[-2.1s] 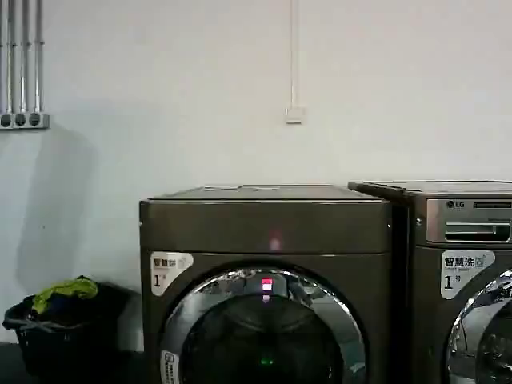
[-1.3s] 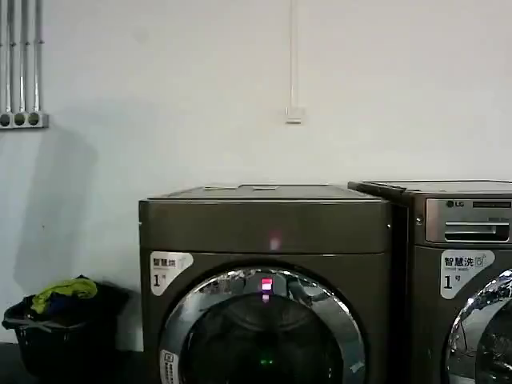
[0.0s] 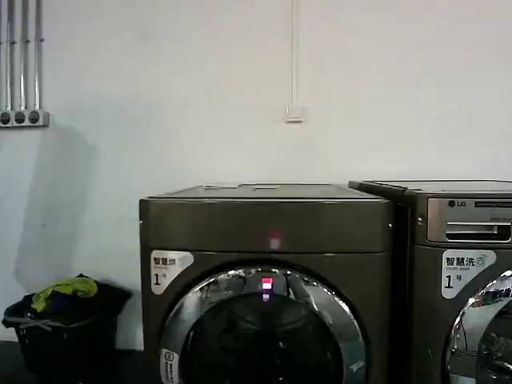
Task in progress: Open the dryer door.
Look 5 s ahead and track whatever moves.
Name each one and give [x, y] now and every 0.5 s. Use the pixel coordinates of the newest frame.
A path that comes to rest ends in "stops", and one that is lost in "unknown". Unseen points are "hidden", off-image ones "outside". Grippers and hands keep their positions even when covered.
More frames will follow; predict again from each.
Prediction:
round chrome-rimmed dryer door: [262, 357] [262, 357] [260, 357] [258, 358] [256, 359] [255, 362] [256, 364] [257, 365] stops

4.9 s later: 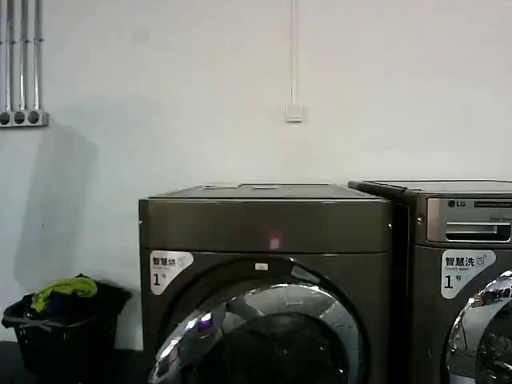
round chrome-rimmed dryer door: [258, 368] [262, 370] [265, 371] [269, 373] [272, 374] [275, 374] [285, 376] [307, 377] [330, 379] [352, 380] [378, 380]

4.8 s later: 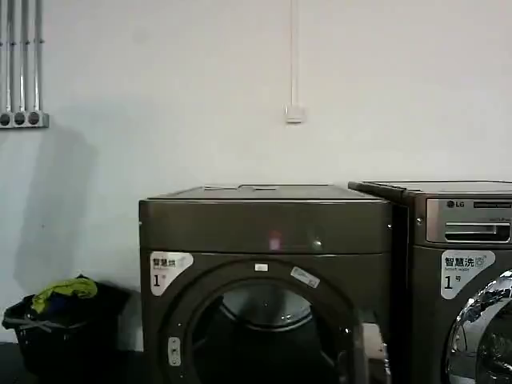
round chrome-rimmed dryer door: [367, 380] [395, 380] [422, 379] [439, 379] [443, 378] stops

